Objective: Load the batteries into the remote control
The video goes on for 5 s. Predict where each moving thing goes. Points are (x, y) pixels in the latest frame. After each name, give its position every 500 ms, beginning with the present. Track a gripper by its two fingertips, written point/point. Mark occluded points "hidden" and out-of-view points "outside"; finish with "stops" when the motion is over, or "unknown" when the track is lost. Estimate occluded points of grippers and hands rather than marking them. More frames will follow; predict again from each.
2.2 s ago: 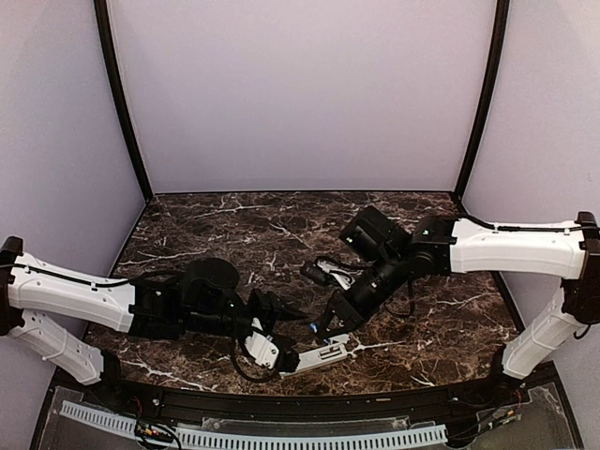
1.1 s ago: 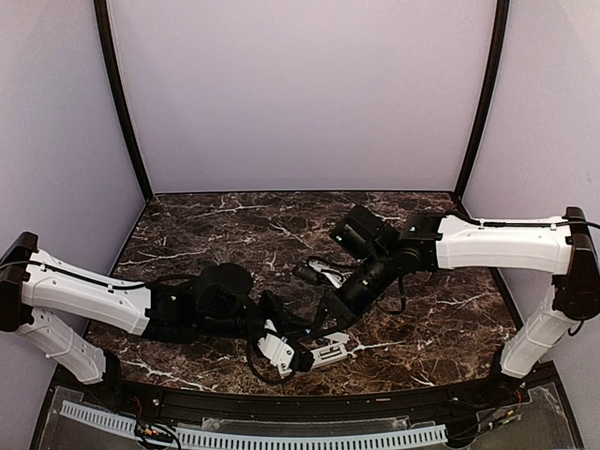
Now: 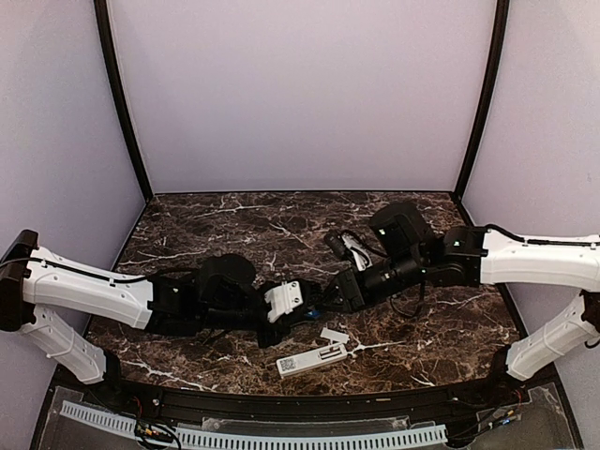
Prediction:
blue battery: (313, 313) (309, 311) (310, 312) (320, 318) (332, 338) (331, 348) (330, 352) (330, 352) (331, 353) (334, 353) (339, 350)
robot's left gripper: (313, 315)/(314, 318) (312, 313)/(313, 316) (313, 314)/(314, 317) (313, 315)/(314, 318) (303, 324)/(307, 356) (299, 345)/(302, 375) (301, 355)/(303, 373) (302, 357)/(304, 370) (303, 357)/(306, 370) (305, 357)/(309, 369) (312, 355)/(316, 367)
robot's right gripper: (316, 305)/(324, 304) (317, 312)/(320, 312) (315, 312)/(319, 311) (315, 311)/(316, 311) (336, 334)/(337, 334) (335, 348)/(336, 348) (332, 349)/(333, 350) (332, 350)/(333, 350) (332, 349)/(333, 349) (334, 346)/(340, 349) (338, 341)/(348, 344)

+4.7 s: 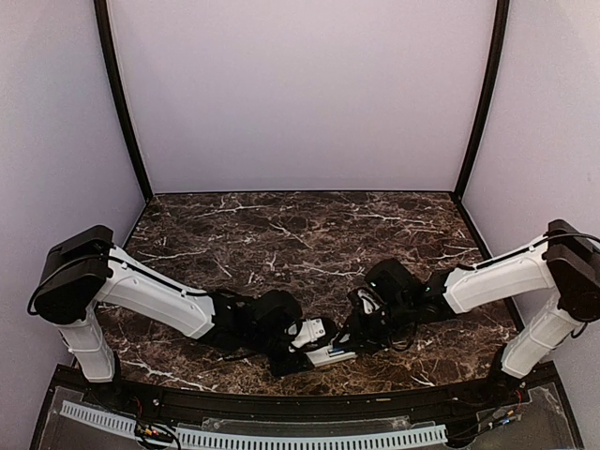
robot's right gripper: (335, 344)/(344, 347) (341, 339)/(352, 341) (348, 337)/(358, 338) (351, 337)/(361, 337) (357, 337)/(363, 337) (358, 340)/(364, 340) (357, 340)/(361, 340) (358, 343)/(360, 343) (354, 346)/(355, 346) stops

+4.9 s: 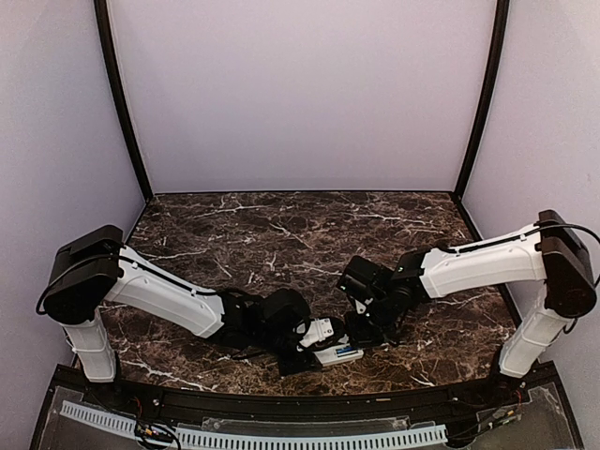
orange battery: hidden hidden hidden hidden (382, 285) hidden hidden hidden (363, 275) (337, 299) (316, 328)
robot's left gripper: (317, 355)/(320, 368) (316, 354)/(319, 367) (316, 353)/(319, 366) (315, 356)/(317, 369) (315, 356)/(316, 370) (313, 357)/(314, 376) (309, 354)/(310, 380) (305, 323)/(308, 351) (302, 293)/(303, 320) (299, 293)/(296, 316) (308, 317)/(303, 336)
robot's right gripper: (353, 349)/(354, 349) (354, 346)/(358, 346) (345, 334)/(349, 333) (355, 298)/(362, 298) (375, 283)/(388, 283) (378, 284)/(386, 284) (383, 284)/(384, 284) (378, 285)/(379, 285) (364, 279)/(365, 279) (340, 306)/(340, 306) (319, 334)/(320, 334)

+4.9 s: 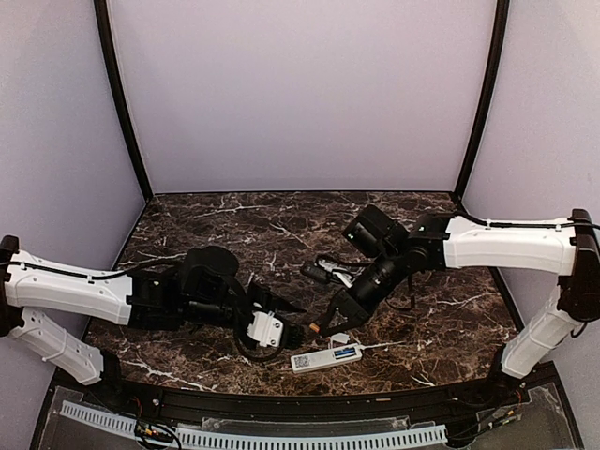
orange battery: (317, 328) (307, 331) (306, 333) (309, 317) (309, 276) (307, 224) (305, 173) (304, 190) (305, 247) (293, 239) (296, 234)
robot's left gripper: (307, 313)/(301, 332) (310, 324)/(306, 336) (307, 328)/(306, 331) (308, 310)/(308, 313) (313, 288)/(314, 291) (298, 223)/(299, 225) (307, 173)/(309, 174) (306, 192)/(307, 193) (310, 261)/(311, 263) (295, 243)/(297, 245) (302, 241)/(304, 243)
robot's right gripper: (321, 333)/(322, 333) (311, 336)/(311, 335) (310, 336)/(310, 335) (310, 310)/(323, 294) (336, 252)/(350, 237) (339, 202)/(358, 196) (355, 179)/(371, 181) (343, 178)/(352, 176) (324, 210)/(333, 207) (302, 245)/(315, 239) (290, 234)/(298, 227)

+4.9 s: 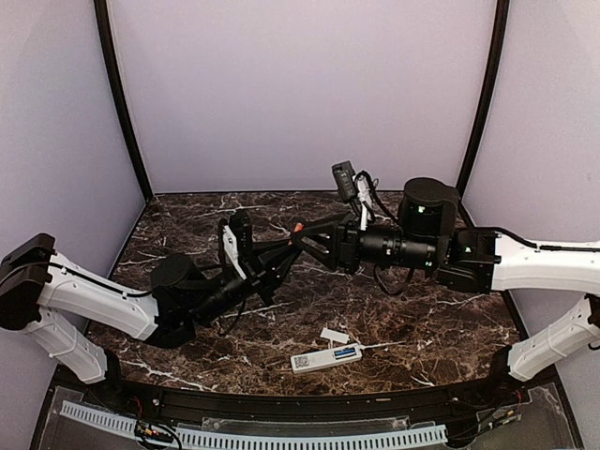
orange battery: (295, 233) (300, 238) (307, 246) (318, 273) hidden hidden hidden hidden hidden hidden hidden
robot's left gripper: (300, 241)/(302, 243) (305, 241)/(307, 243) (286, 245)/(303, 264) (254, 265)/(269, 283) (239, 292)/(255, 315) (285, 339)/(292, 371) (287, 345)/(291, 376) (289, 353)/(290, 383) (297, 354)/(298, 374) stops
robot's right gripper: (291, 236)/(299, 229) (291, 227)/(292, 227) (301, 233)/(302, 232) (309, 261)/(309, 260) (320, 337)/(320, 335) (334, 352)/(334, 350) (331, 357)/(330, 356) stops

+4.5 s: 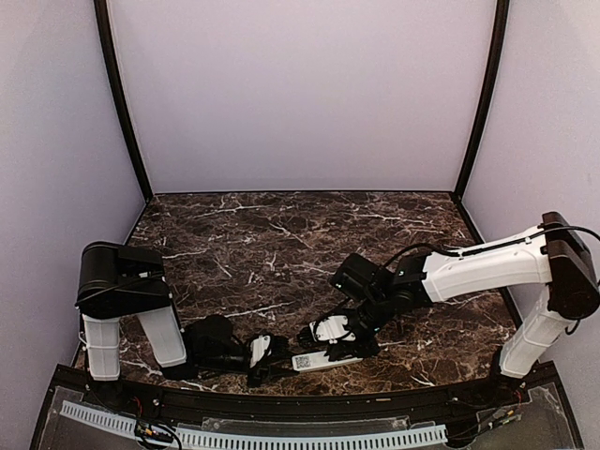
orange battery: hidden hidden hidden (338, 357) (338, 357) (338, 357) (339, 357) (339, 357) hidden (350, 366) (356, 388)
robot's right gripper: (330, 358)/(329, 356) (332, 359)/(332, 358) (335, 359)/(333, 353) (338, 363)/(334, 351) (326, 332)/(326, 316) (334, 339)/(342, 338) (326, 350)/(337, 348) (329, 352)/(336, 350) (330, 352)/(334, 351) (337, 354)/(341, 352) (320, 339)/(330, 333)

